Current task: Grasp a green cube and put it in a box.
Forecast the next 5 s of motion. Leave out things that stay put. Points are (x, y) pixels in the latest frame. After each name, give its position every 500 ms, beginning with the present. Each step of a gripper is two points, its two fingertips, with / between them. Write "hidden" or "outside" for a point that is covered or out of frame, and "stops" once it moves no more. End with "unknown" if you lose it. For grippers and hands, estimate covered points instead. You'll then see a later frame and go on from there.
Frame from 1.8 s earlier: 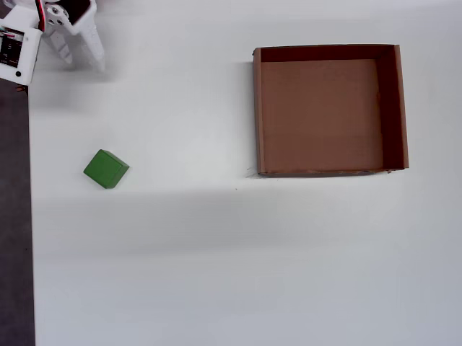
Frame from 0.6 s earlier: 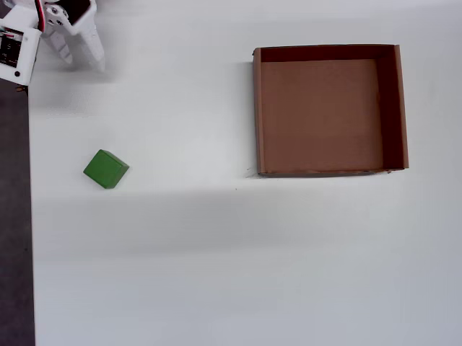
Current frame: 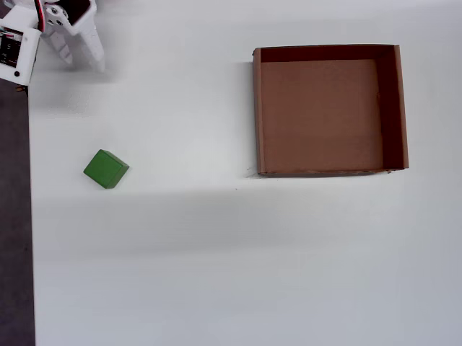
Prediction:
gripper: (69, 60)/(79, 67) (70, 61)/(83, 70) (66, 81)/(77, 90) (61, 113)/(71, 124) (70, 153)/(79, 165) (81, 180)/(90, 193) (89, 178)/(103, 196) (90, 146)/(104, 164) (83, 153)/(96, 172) (83, 163)/(97, 182) (90, 164)/(103, 180)

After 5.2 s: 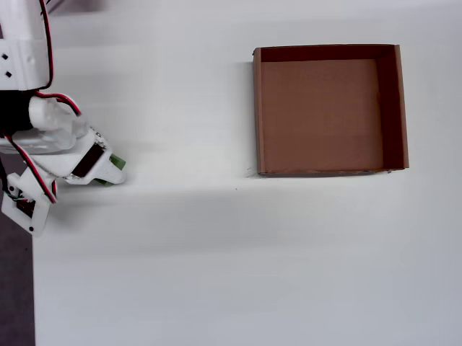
green cube: (105, 167) (104, 168) (110, 167) (142, 159) (206, 84) (251, 77) (289, 75) (300, 88) (299, 86) (295, 82) (294, 81)
gripper: (90, 165)/(101, 179) (92, 167)/(97, 175) (97, 168)/(102, 175) (132, 165)/(140, 170) (192, 94)/(202, 95) (245, 61)/(256, 60) (279, 79)/(288, 78) (284, 91)/(293, 89) (284, 89)/(293, 88) (283, 89)/(292, 88) (285, 91)/(297, 88)

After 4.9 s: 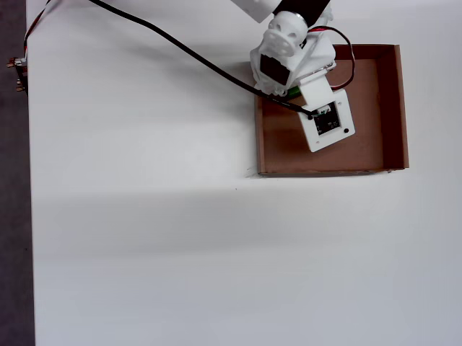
gripper: (285, 91)/(297, 89) (216, 133)/(231, 134) (74, 91)/(81, 98) (75, 62)/(82, 70) stops

